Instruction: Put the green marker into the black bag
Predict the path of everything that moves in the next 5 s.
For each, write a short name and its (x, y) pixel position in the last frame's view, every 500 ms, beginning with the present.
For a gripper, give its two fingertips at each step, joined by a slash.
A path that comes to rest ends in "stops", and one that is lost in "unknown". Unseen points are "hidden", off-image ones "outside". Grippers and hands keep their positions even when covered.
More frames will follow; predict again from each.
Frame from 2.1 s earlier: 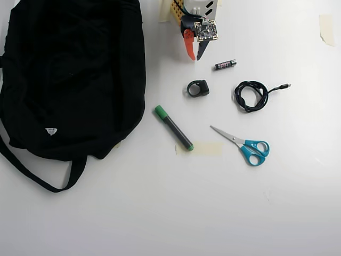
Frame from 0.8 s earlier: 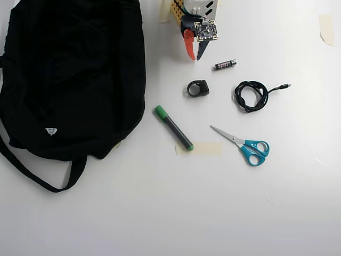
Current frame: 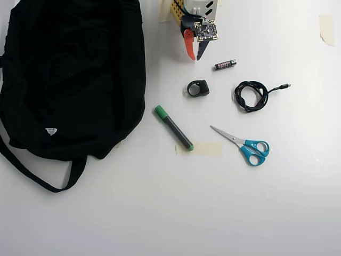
gripper: (197, 60)/(197, 60) (197, 60)/(197, 60) (197, 60)/(197, 60) (197, 60)/(197, 60) (197, 60)/(197, 60) (197, 60)/(197, 60) (197, 61)/(197, 61) (198, 62)/(198, 62) (199, 64)/(199, 64) (201, 69)/(201, 69) (205, 84)/(205, 84)

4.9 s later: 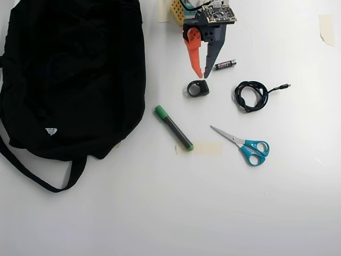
gripper: (204, 81)/(204, 81) (208, 96)/(208, 96) (210, 113)/(210, 113) (211, 127)/(211, 127) (218, 140)/(218, 140) (218, 142)/(218, 142) (209, 142)/(209, 142) (208, 142)/(208, 142) (189, 140)/(188, 140) (188, 123)/(188, 123) (190, 109)/(190, 109)

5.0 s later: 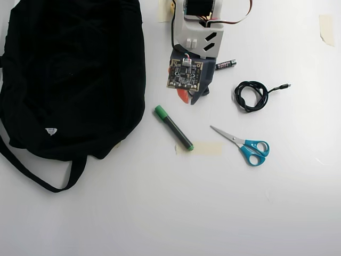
gripper: (190, 109)/(190, 109) (190, 108)/(190, 108) (192, 108)/(192, 108) (196, 109)/(196, 109) (186, 109)/(185, 109) (179, 114)/(179, 114) (175, 117)/(175, 117) (161, 122)/(160, 123) (158, 126)/(158, 126) (163, 127)/(163, 127) (171, 126)/(171, 126)

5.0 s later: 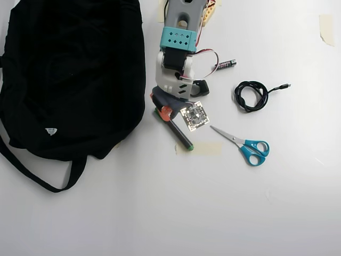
gripper: (171, 126)/(171, 126) (171, 125)/(171, 125) (170, 125)/(170, 125) (166, 125)/(157, 134) (169, 119)/(158, 130) (174, 118)/(163, 130) (178, 119)/(168, 131) (178, 119)/(165, 134) (178, 119)/(169, 131) (179, 118)/(171, 127) (178, 120)/(169, 132)

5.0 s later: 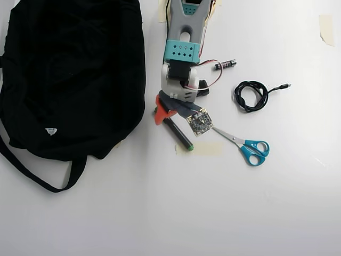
gripper: (178, 120)/(169, 132) (178, 120)/(169, 132) (184, 122)/(176, 134) (184, 122)/(175, 134) (178, 122)/(169, 134) (178, 122)/(169, 134) (178, 123)/(169, 134) (178, 123)/(170, 133) (178, 122)/(171, 131) (178, 121)/(173, 128) (178, 121)/(173, 128)

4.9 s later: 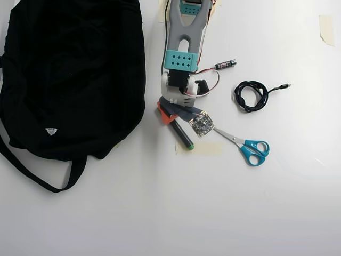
green marker: (176, 126) (178, 125) (179, 124) (180, 123) (180, 123) (180, 122) (179, 120) (179, 122) (182, 125) (185, 127) (185, 127)
gripper: (178, 121)/(173, 128) (177, 121)/(174, 125) (177, 121)/(175, 124) (177, 121)/(175, 124) (177, 121)/(175, 124) (177, 121)/(175, 124) (177, 118)/(175, 120) (177, 120)/(174, 122) (185, 121)/(183, 123) (190, 124)/(187, 126) (190, 124)/(187, 126)

